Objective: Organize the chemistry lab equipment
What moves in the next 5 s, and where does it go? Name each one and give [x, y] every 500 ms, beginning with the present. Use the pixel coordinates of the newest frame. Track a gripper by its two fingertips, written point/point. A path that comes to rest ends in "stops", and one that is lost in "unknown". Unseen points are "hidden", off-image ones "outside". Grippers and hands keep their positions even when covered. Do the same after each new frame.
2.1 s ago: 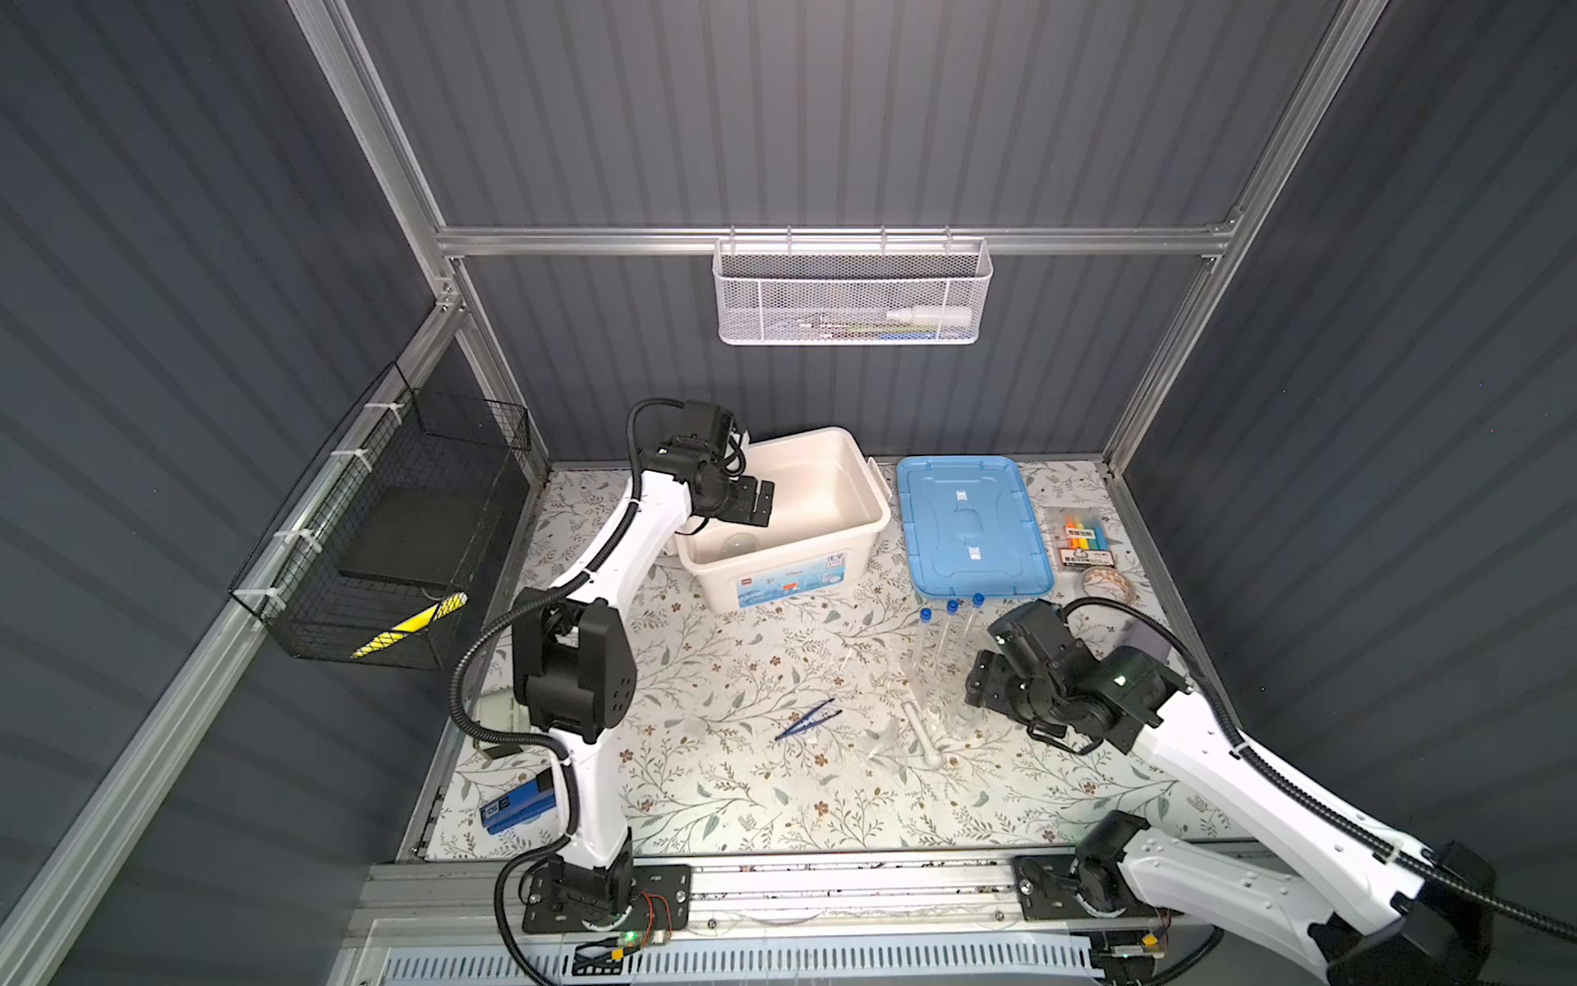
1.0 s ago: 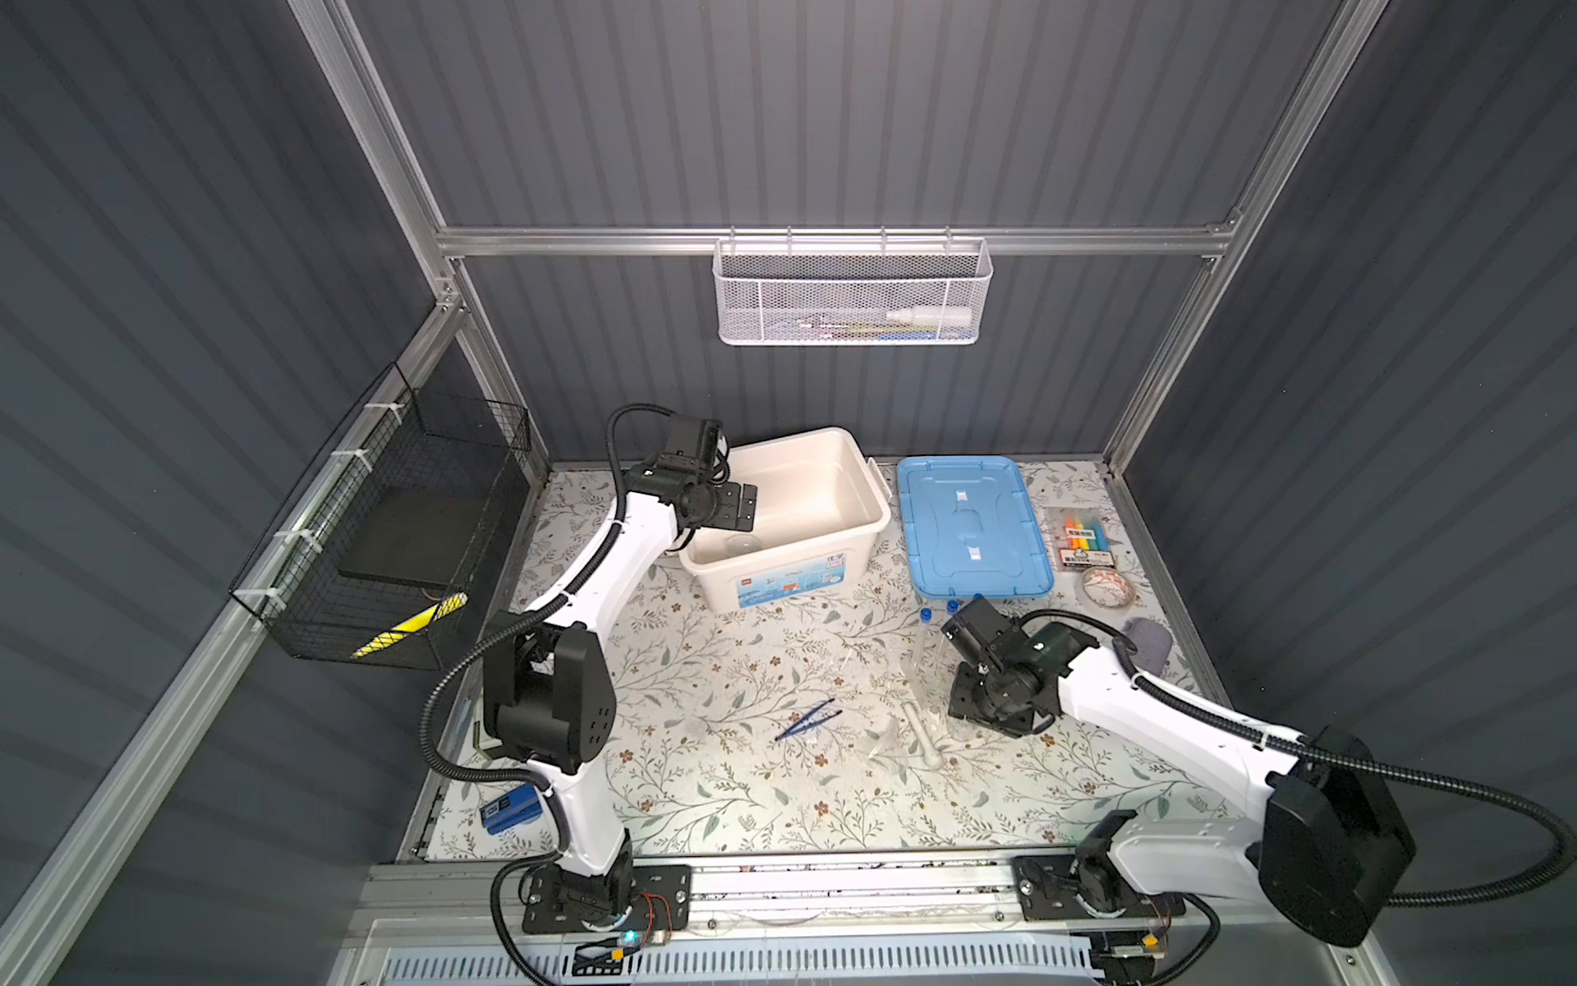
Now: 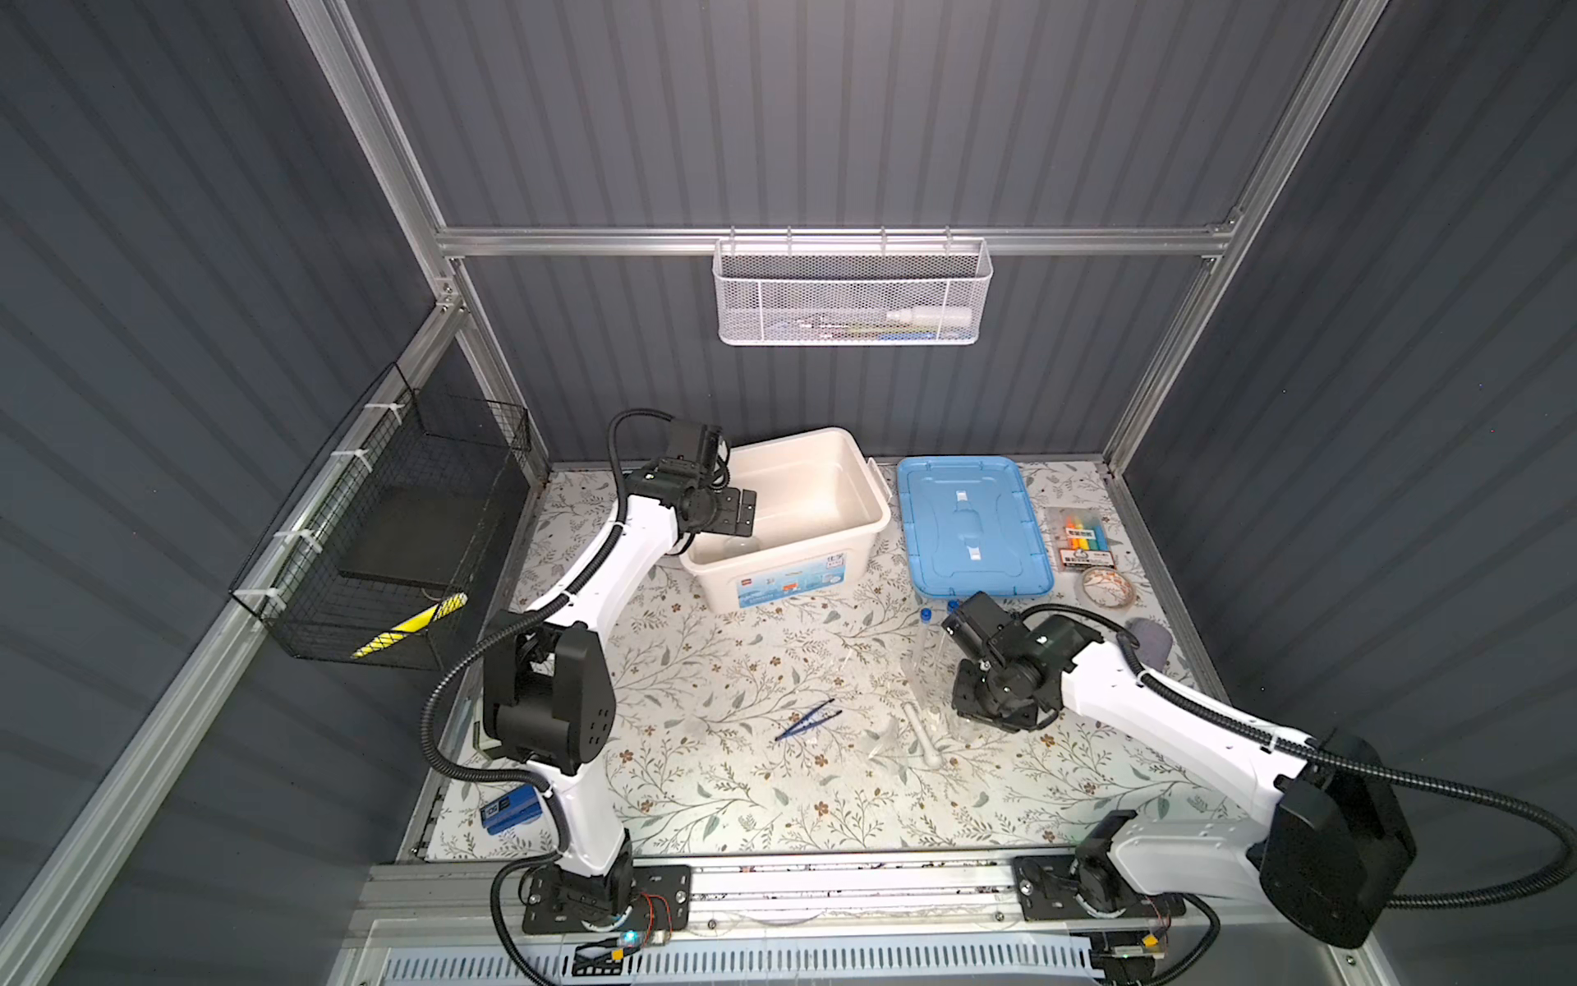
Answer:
small clear beaker: [959, 715] [953, 697] [929, 667] [878, 596] [854, 528] [847, 512] [844, 509] [845, 515] [845, 523] [845, 535] [844, 546]
robot's left gripper: [689, 508]/[747, 515] [676, 503]/[737, 505] [627, 505]/[688, 498] [642, 507]/[694, 502] [652, 511]/[697, 507] [660, 525]/[697, 523] [680, 537]/[704, 536] [685, 542]/[701, 541] [686, 544]/[701, 544] stops
robot's right gripper: [966, 706]/[988, 713] [967, 692]/[991, 697] [930, 654]/[954, 658] [872, 582]/[895, 584] [857, 511]/[878, 512] [850, 496]/[871, 497] [849, 493]/[869, 493] [845, 492]/[865, 491] [845, 507]/[864, 505] [844, 524]/[863, 521] [843, 536]/[862, 533]

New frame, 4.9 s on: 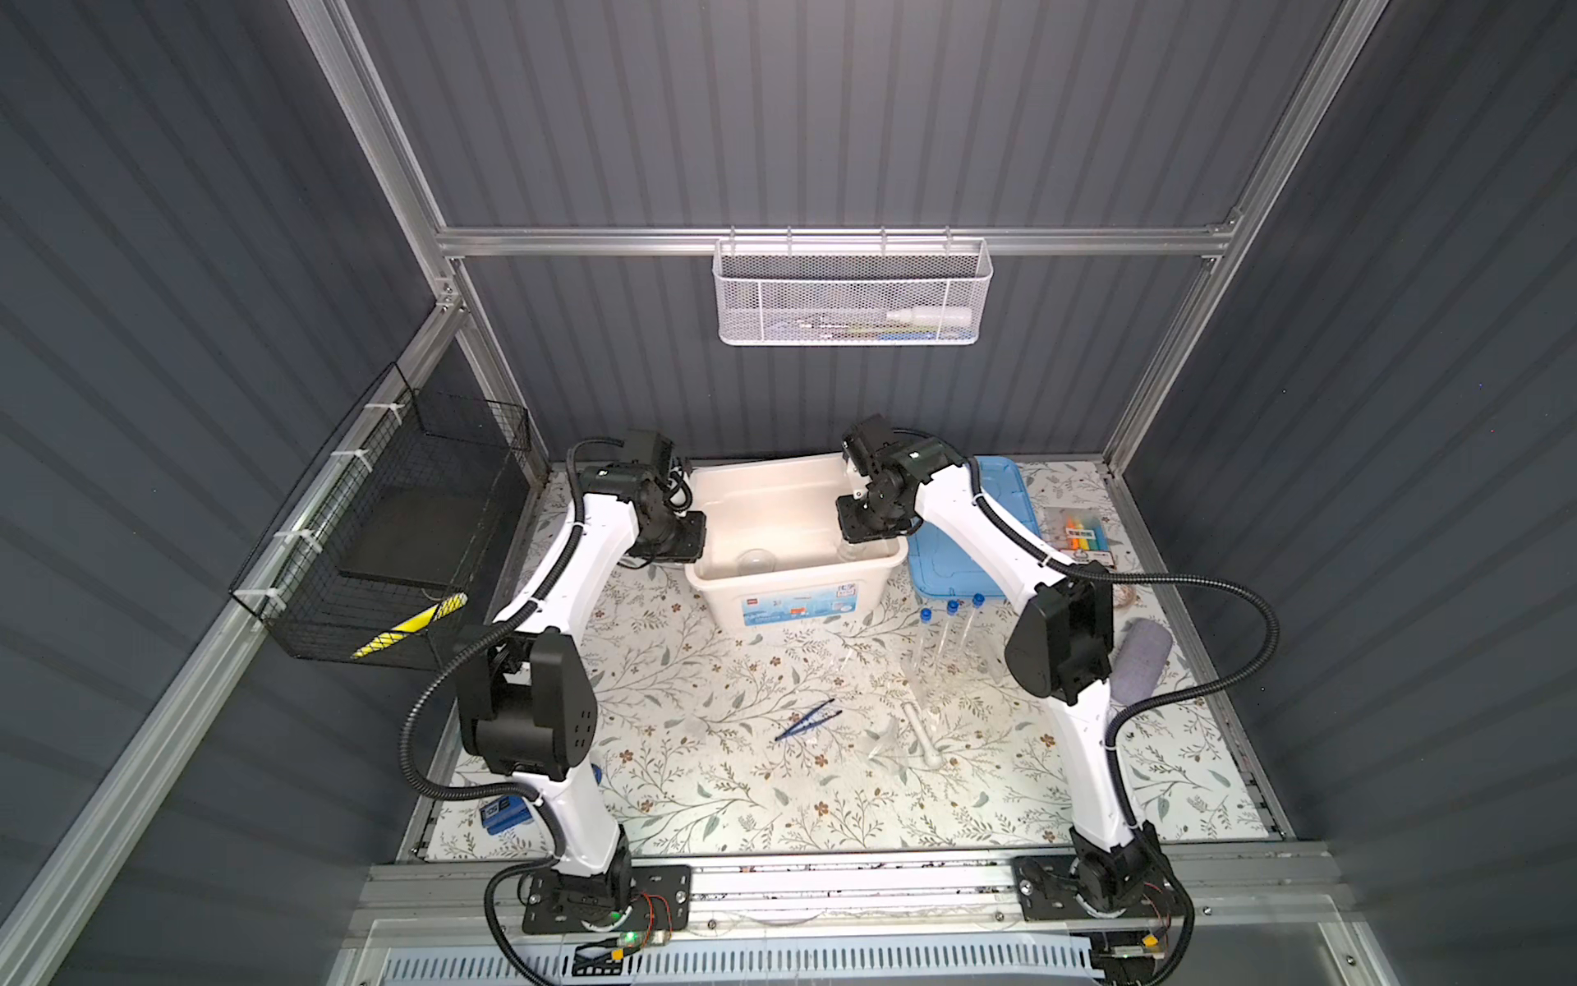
robot's left gripper: [688, 553]/[703, 553] [691, 553]/[706, 553] [691, 553]/[706, 553] [690, 553]/[708, 553] [682, 547]/[717, 548] [680, 521]/[731, 529] [696, 546]/[750, 566] [741, 589]/[791, 621] [780, 657]/[816, 688] [795, 696]/[820, 719] [797, 714]/[817, 736]
robot's right gripper: [843, 535]/[862, 532] [839, 543]/[857, 540] [834, 552]/[853, 549] [835, 566]/[853, 563] [835, 571]/[855, 568] [830, 573]/[860, 569] [821, 563]/[864, 558] [822, 547]/[870, 544] [820, 530]/[872, 530] [823, 523]/[878, 525] [830, 521]/[886, 524]

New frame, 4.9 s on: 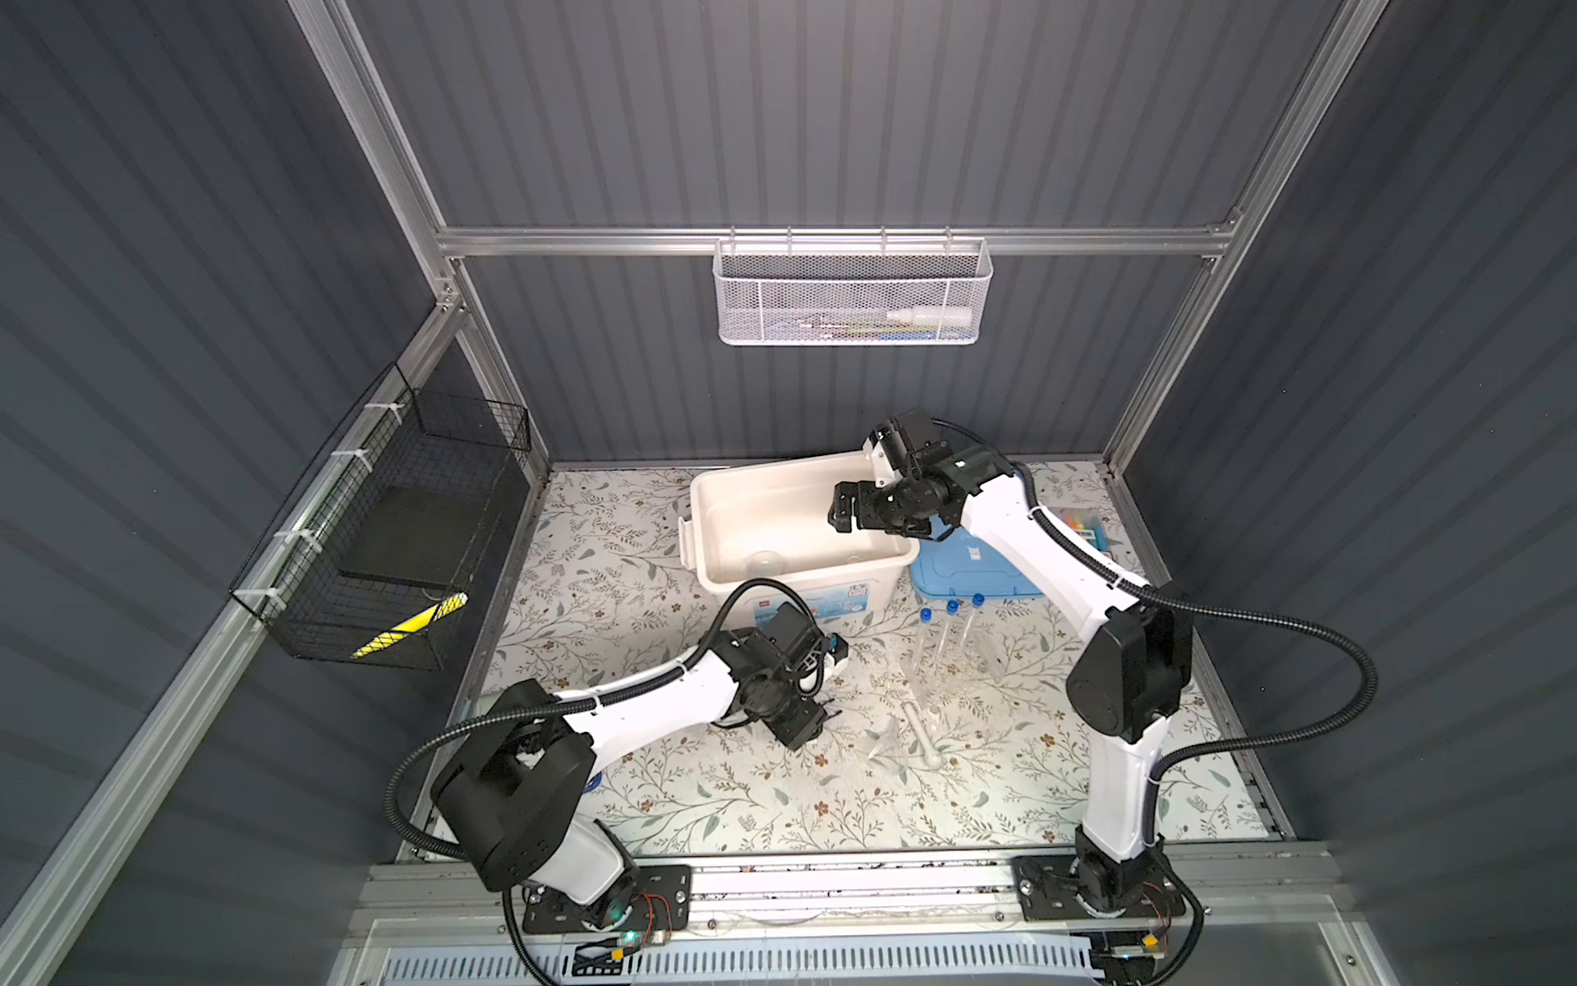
blue tweezers: [808, 720] [808, 720] [810, 713] [811, 707] [813, 700] [821, 652] [814, 597] [791, 549] [785, 547] [784, 555] hidden
robot's left gripper: [796, 711]/[818, 735] [795, 717]/[814, 737] [808, 710]/[821, 723] [813, 713]/[818, 718] [826, 688]/[831, 693] [844, 624]/[850, 630] [828, 579]/[835, 584] [804, 518]/[812, 523] [793, 523]/[800, 527] [792, 533]/[799, 536] [787, 558]/[797, 562]
robot's right gripper: [829, 519]/[884, 521] [833, 520]/[889, 524] [833, 520]/[889, 524] [837, 517]/[893, 521] [837, 517]/[892, 522] [841, 514]/[896, 519] [859, 496]/[915, 502] [869, 515]/[926, 520] [879, 528]/[937, 532] [889, 534]/[947, 536] [891, 547]/[950, 546]

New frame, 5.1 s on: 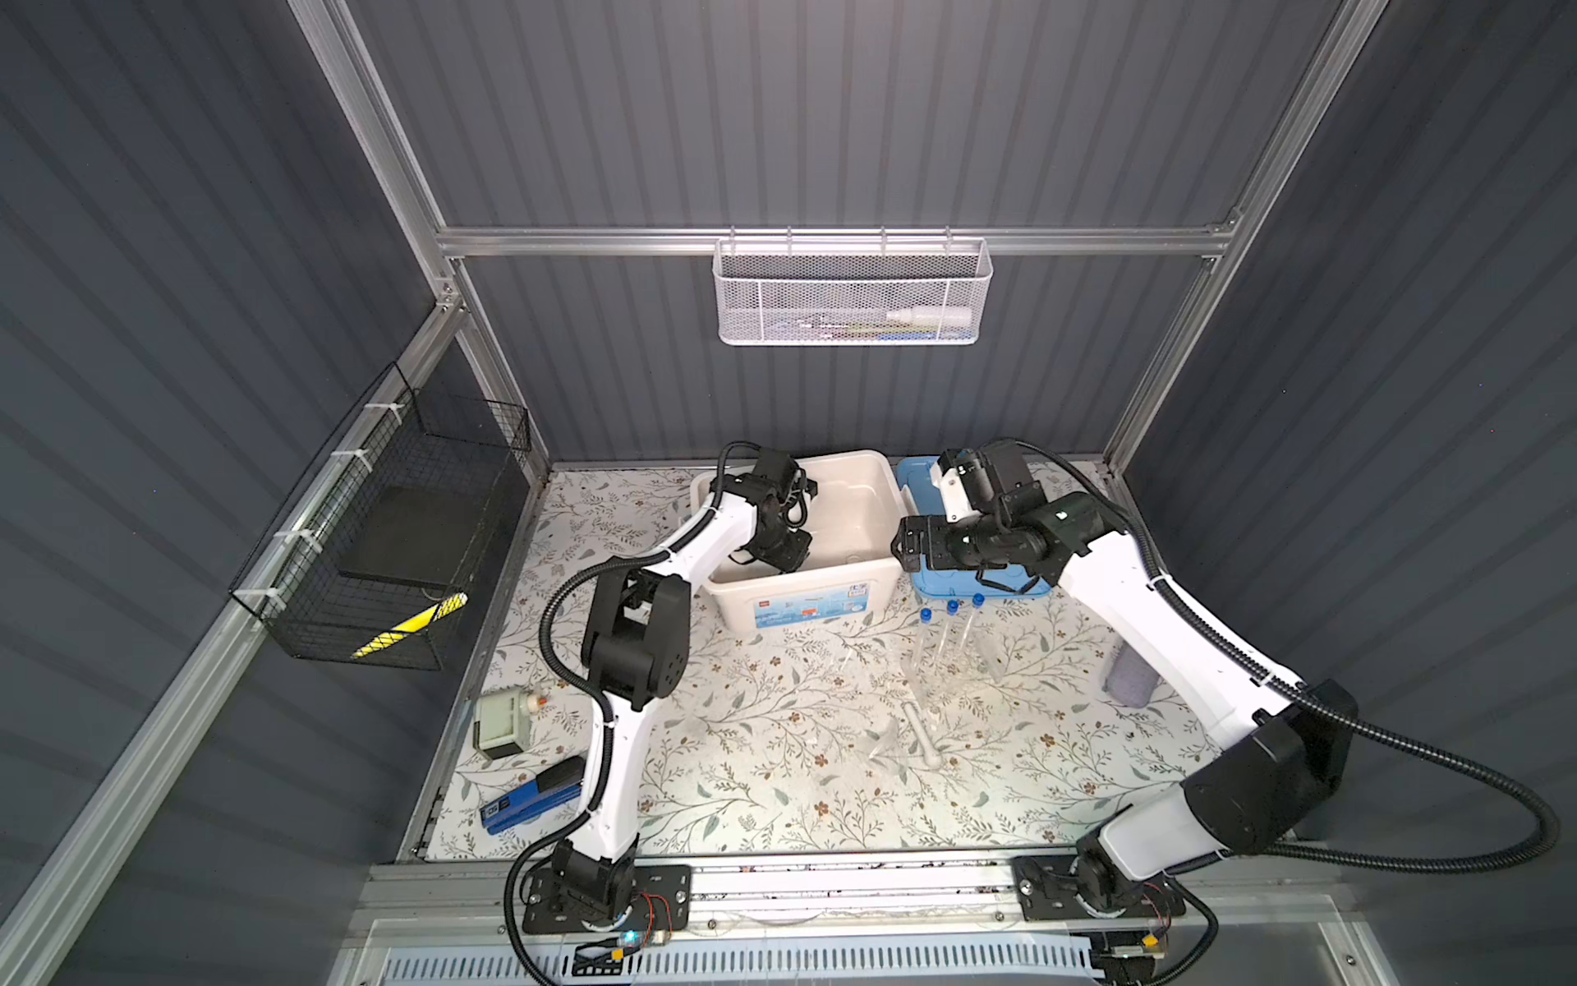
clear petri dish: [885, 739] [885, 739] [885, 739] hidden hidden hidden hidden hidden hidden hidden [828, 573]
robot's left gripper: [785, 557]/[800, 563] [774, 537]/[813, 554] [759, 496]/[812, 516] [742, 508]/[800, 525] [732, 527]/[790, 542] [727, 533]/[786, 547] [723, 537]/[782, 551] [719, 538]/[779, 552] [713, 535]/[775, 549] [699, 527]/[763, 539] [682, 526]/[748, 533]
robot's right gripper: [892, 549]/[952, 547] [905, 557]/[966, 553] [910, 613]/[967, 592] [885, 715]/[926, 684] [886, 763]/[915, 733] [892, 766]/[915, 742] [887, 749]/[904, 732] [883, 741]/[892, 731] [868, 722]/[872, 717] [845, 639]/[849, 636] [841, 540]/[847, 538]

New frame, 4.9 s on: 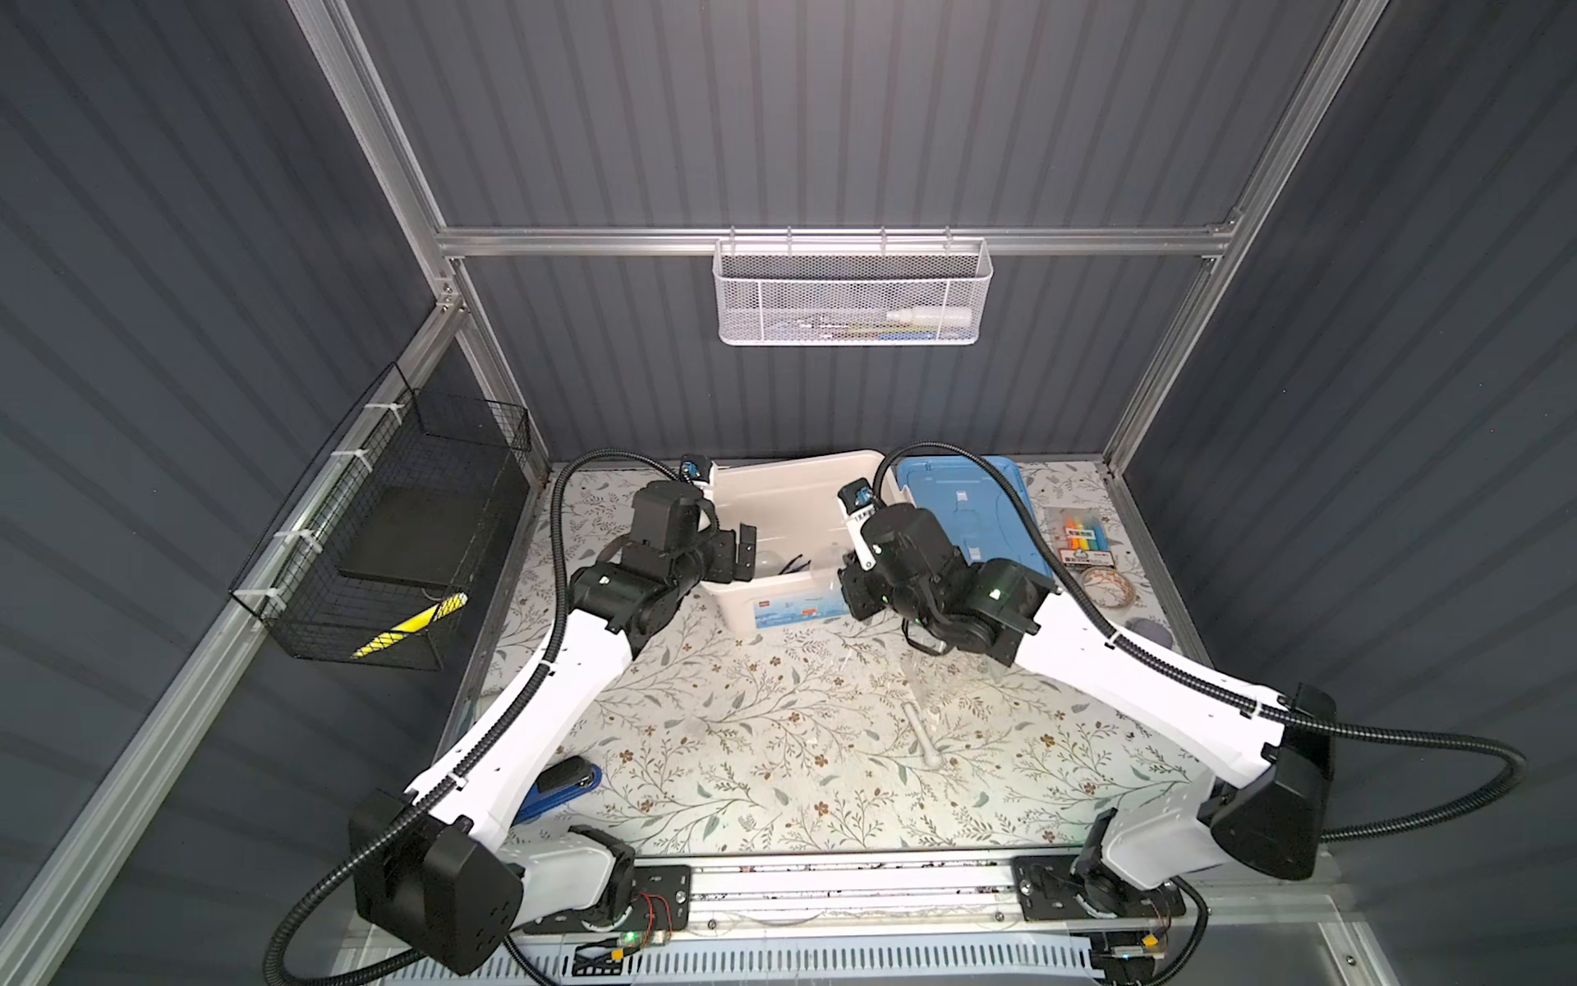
clear petri dish: [833, 587] [808, 518] [808, 528] [821, 541] [825, 547] hidden hidden hidden hidden hidden hidden
robot's left gripper: [685, 526]/[751, 534] [651, 536]/[717, 532] [647, 543]/[711, 537] [660, 551]/[722, 548] [676, 547]/[737, 550] [709, 553]/[773, 560] [781, 617]/[847, 630] [838, 689]/[906, 697] [850, 724]/[918, 724] [852, 736]/[919, 728] [874, 742]/[932, 736]
robot's right gripper: [845, 559]/[851, 556] [817, 510]/[823, 507] [816, 537]/[822, 536] [826, 549]/[834, 548] [819, 549]/[847, 546] [817, 492]/[870, 491] [863, 491]/[920, 492] [942, 516]/[1002, 522] [960, 552]/[1020, 557] [970, 557]/[1032, 563] [977, 565]/[1040, 571]

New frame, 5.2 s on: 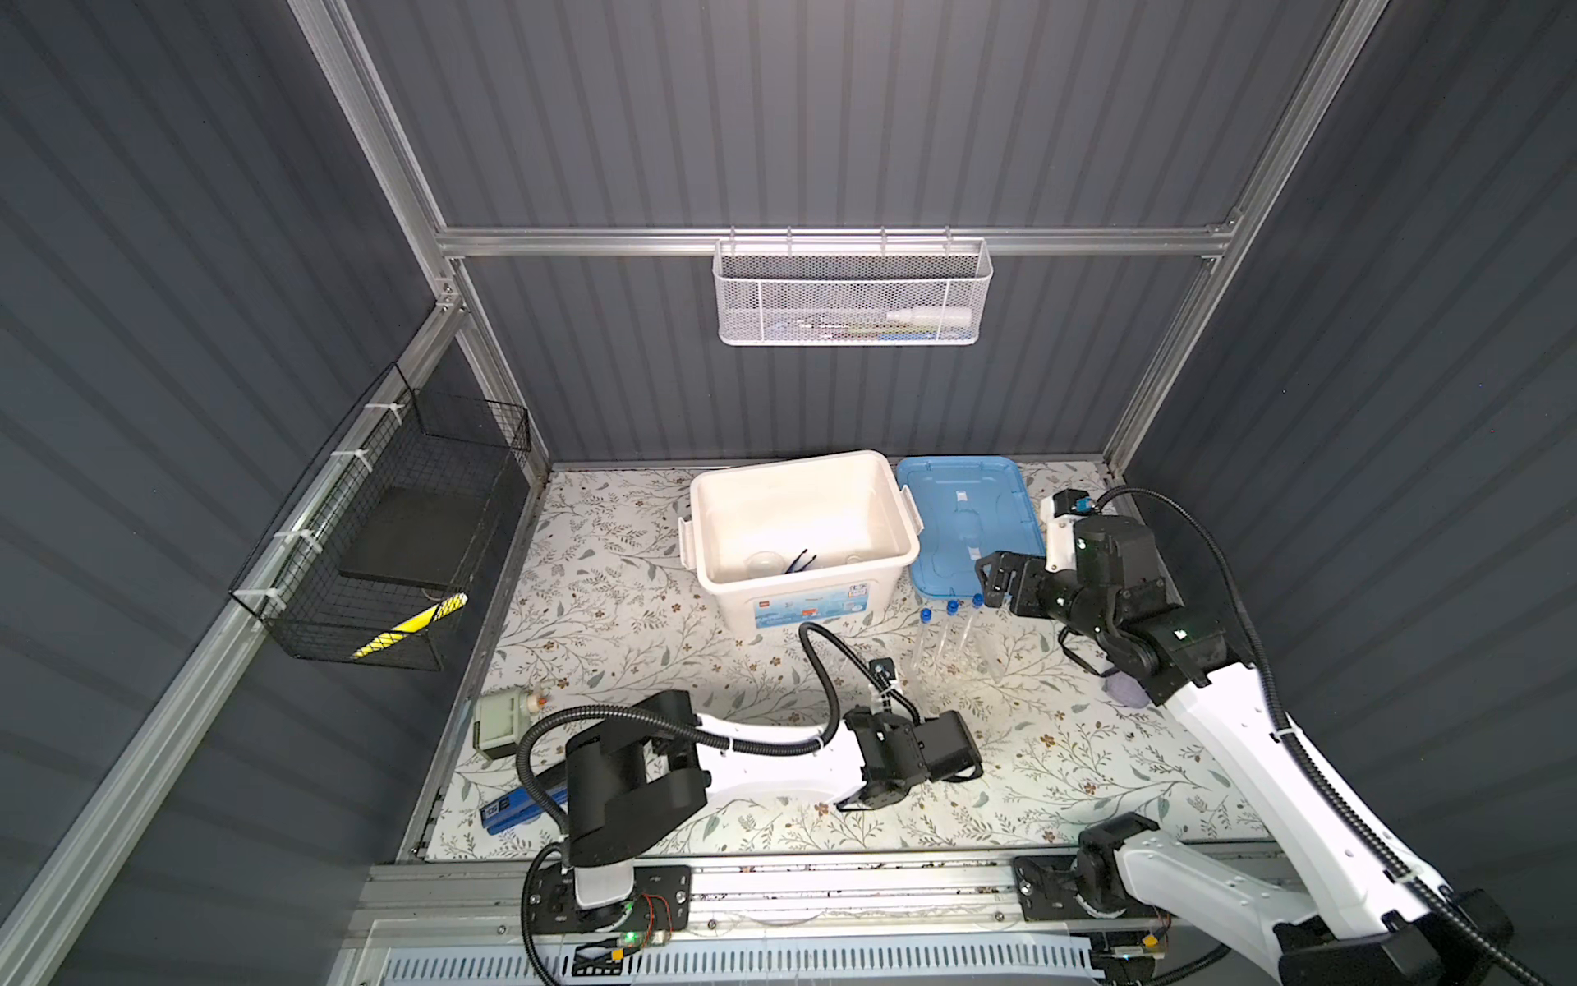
robot's left gripper: [876, 741]/[929, 734] [891, 741]/[935, 737] [891, 740]/[915, 737] [859, 744]/[874, 741] [806, 728]/[822, 725] [800, 731]/[833, 728] [738, 712]/[794, 716] [718, 684]/[764, 697] [740, 695]/[771, 709] [738, 686]/[777, 699] [718, 688]/[764, 701]
robot's right gripper: [979, 564]/[1042, 572] [985, 566]/[1049, 574] [990, 568]/[1053, 578] [992, 570]/[1056, 580] [993, 571]/[1055, 581] [990, 579]/[1052, 590] [991, 585]/[1053, 595] [991, 593]/[1053, 604] [997, 592]/[1059, 604] [995, 594]/[1058, 606] [993, 607]/[1054, 619]

